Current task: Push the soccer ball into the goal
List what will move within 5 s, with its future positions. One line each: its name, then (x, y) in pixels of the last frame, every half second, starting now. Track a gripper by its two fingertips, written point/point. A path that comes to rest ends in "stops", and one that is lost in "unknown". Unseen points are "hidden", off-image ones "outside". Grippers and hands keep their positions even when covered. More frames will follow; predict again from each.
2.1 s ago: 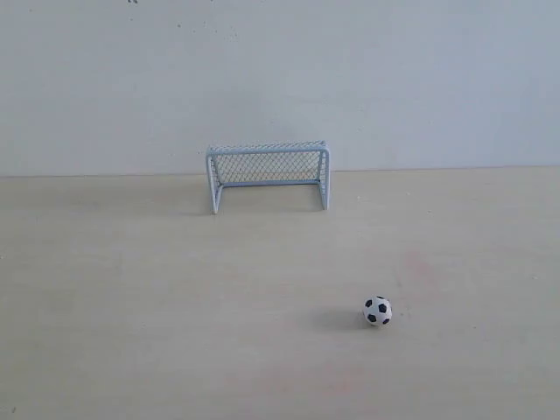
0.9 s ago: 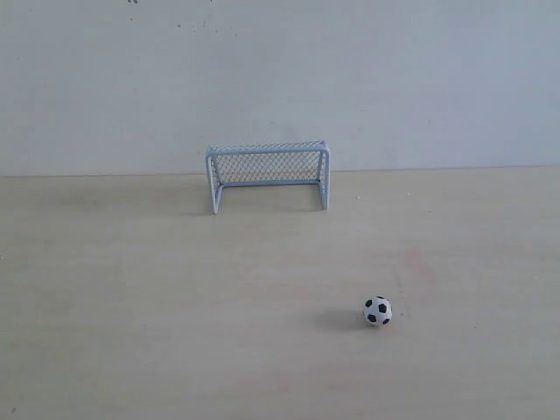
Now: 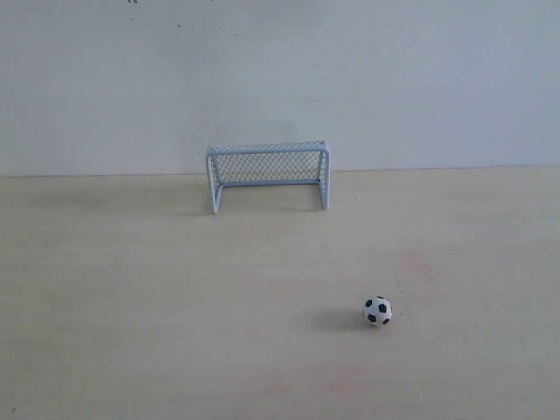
small black and white soccer ball: (377, 311) (377, 311) (377, 311) (377, 311) (377, 311) (377, 311) hidden hidden hidden (231, 211) (235, 223)
robot's right gripper: outside (531, 243)/(531, 242) (449, 287)/(449, 287) (419, 330)/(419, 330) (398, 342)/(398, 342) (406, 350)/(405, 350) (400, 336)/(400, 336) (406, 353)/(406, 353) (325, 127)/(325, 126) (362, 242)/(362, 242) (381, 358)/(381, 357)

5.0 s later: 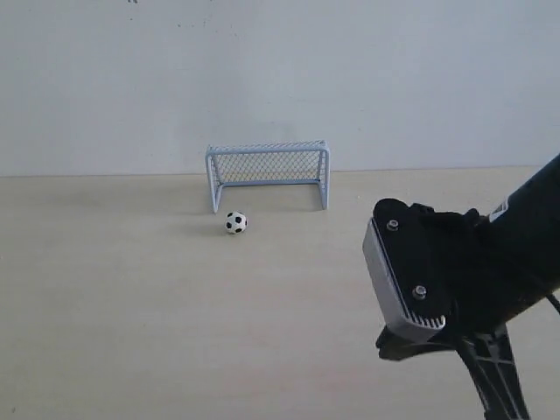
small black and white soccer ball: (235, 222) (236, 242) (235, 271) (234, 304) (228, 345) (217, 396) hidden hidden hidden hidden hidden
robot's right gripper: (381, 348)/(381, 348) outside (381, 409)/(381, 409) (445, 199)/(445, 199) outside outside outside outside outside outside outside

